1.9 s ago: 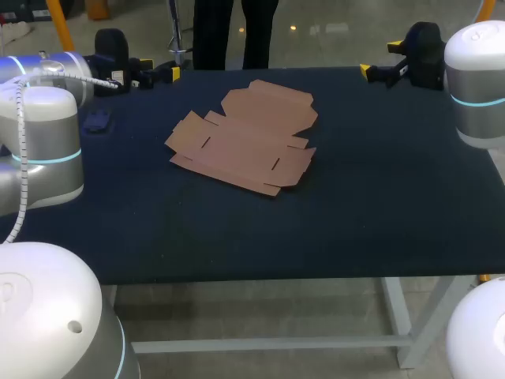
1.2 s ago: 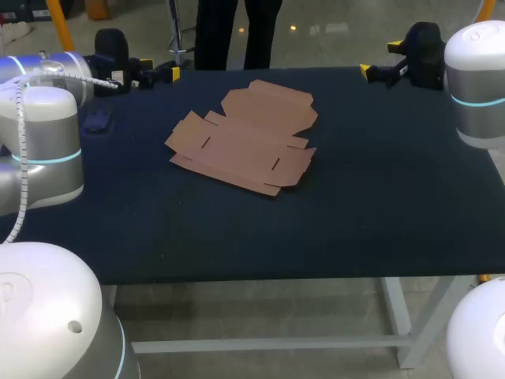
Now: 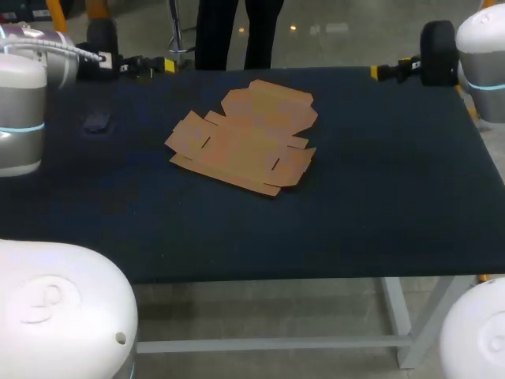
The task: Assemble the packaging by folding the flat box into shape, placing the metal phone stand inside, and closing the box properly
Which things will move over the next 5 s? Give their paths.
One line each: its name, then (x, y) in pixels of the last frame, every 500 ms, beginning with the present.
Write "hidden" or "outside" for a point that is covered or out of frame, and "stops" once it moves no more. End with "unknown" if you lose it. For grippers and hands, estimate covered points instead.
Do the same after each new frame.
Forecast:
brown cardboard box: (245, 140) (245, 140) (245, 140) (245, 140) (245, 140) (245, 140) (245, 140) (245, 140) (245, 140) (240, 151) (244, 159)
robot's left gripper: (155, 69) (151, 85) (153, 87) (159, 97) (162, 103) (159, 106) (156, 112) (154, 115) (153, 123) stops
robot's right gripper: (391, 69) (399, 86) (400, 85) (389, 99) (374, 117) (361, 131) (337, 149) (315, 157) (304, 160) (307, 166) (313, 176)

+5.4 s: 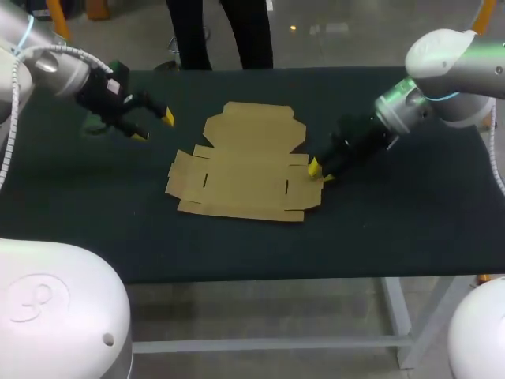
brown cardboard box: (248, 166) (248, 166) (246, 167) (246, 173) (250, 182) (253, 187) stops
robot's left gripper: (155, 127) (158, 128) (158, 128) (159, 128) (164, 130) (166, 132) (165, 132) (166, 133) (156, 138) (155, 142) (157, 152)
robot's right gripper: (319, 175) (320, 173) (318, 173) (318, 176) (324, 183) (327, 187) (326, 184) (345, 167) (361, 145) (365, 132) (357, 145)

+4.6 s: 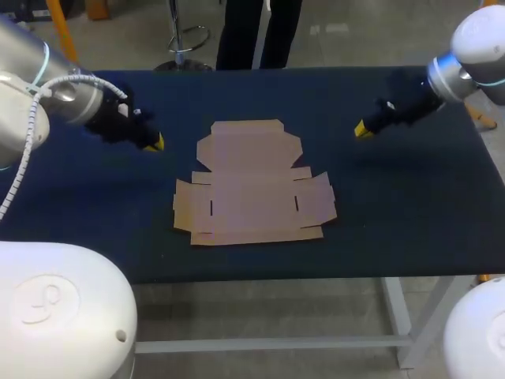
robot's left gripper: (156, 143) (157, 152) (157, 151) (158, 151) (166, 162) (174, 166) (178, 169) (179, 170) (180, 171) (184, 173) (186, 173)
robot's right gripper: (363, 133) (357, 146) (357, 147) (356, 149) (342, 155) (330, 161) (326, 168) (323, 168) (321, 169) (319, 170) (317, 171)

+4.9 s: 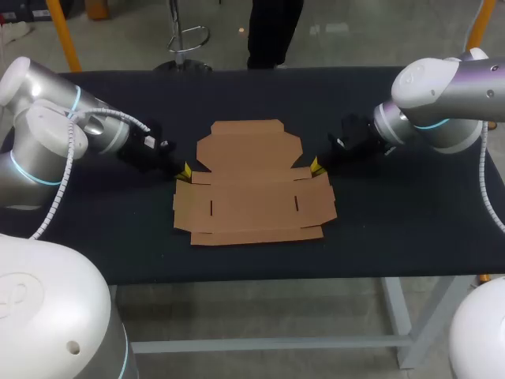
robot's left gripper: (185, 173) (187, 173) (187, 172) (189, 171) (190, 173) (193, 173) (197, 172) (201, 171) (205, 171) (210, 173) (214, 174)
robot's right gripper: (317, 170) (316, 172) (316, 171) (315, 169) (311, 167) (309, 167) (306, 166) (304, 164) (302, 163) (297, 166) (294, 168)

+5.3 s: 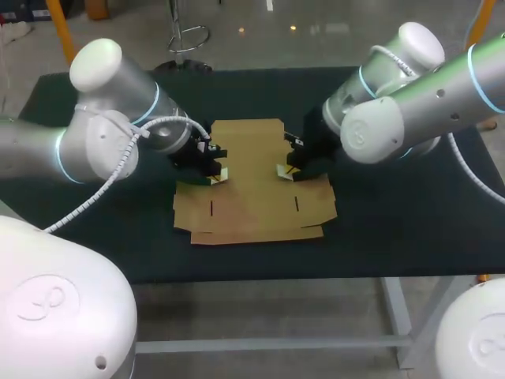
robot's left gripper: (216, 175) (218, 175) (218, 175) (213, 169) (200, 162) (189, 161) (172, 164) (160, 176) (152, 198) (153, 219) (152, 225)
robot's right gripper: (292, 169) (290, 171) (290, 171) (297, 164) (310, 158) (318, 158) (326, 160) (336, 176) (343, 195) (348, 217) (350, 226)

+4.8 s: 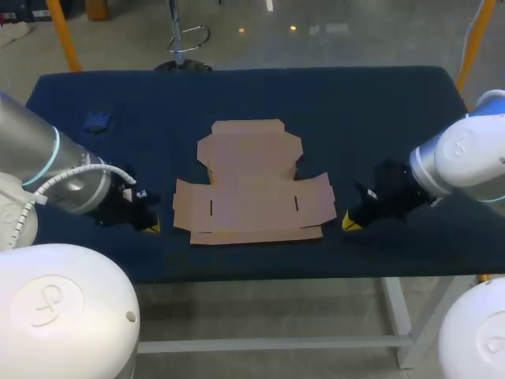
robot's left gripper: (153, 226) (152, 225) (160, 236) (167, 246) (171, 246) (176, 246) (178, 244) (182, 243) (187, 240) stops
robot's right gripper: (350, 225) (350, 226) (346, 231) (338, 237) (332, 238) (327, 235) (325, 233) (324, 232) (321, 230) (319, 227) (317, 225)

